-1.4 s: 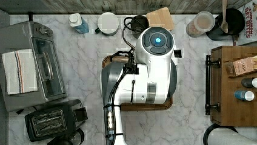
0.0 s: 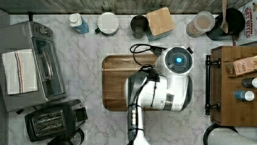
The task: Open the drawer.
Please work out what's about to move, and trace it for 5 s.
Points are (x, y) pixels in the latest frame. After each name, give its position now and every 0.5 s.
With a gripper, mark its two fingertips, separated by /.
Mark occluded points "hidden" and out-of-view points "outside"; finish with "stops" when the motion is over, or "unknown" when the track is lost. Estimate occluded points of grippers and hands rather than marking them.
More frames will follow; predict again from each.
wooden drawer with black handle: (237, 85) (237, 85) (237, 85) (237, 85) (237, 85) (237, 85) (237, 85) (237, 85) (237, 85) (235, 85) (223, 85)
gripper: (171, 73)/(151, 70) (198, 74)/(179, 70) (221, 77)/(201, 73) (233, 82)/(213, 78) (225, 83)/(206, 79) (216, 84)/(197, 82) (214, 81)/(196, 78) (211, 81)/(194, 80) (211, 82)/(194, 80) (210, 82)/(194, 80) (196, 81)/(180, 79)

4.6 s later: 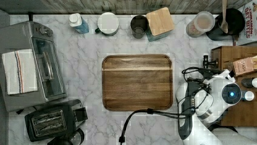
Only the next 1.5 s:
wooden drawer with black handle: (235, 85) (219, 85) (200, 85) (198, 85)
gripper: (208, 82)/(192, 80) (192, 81)/(176, 79) (172, 80)/(156, 76) (171, 81)/(155, 77)

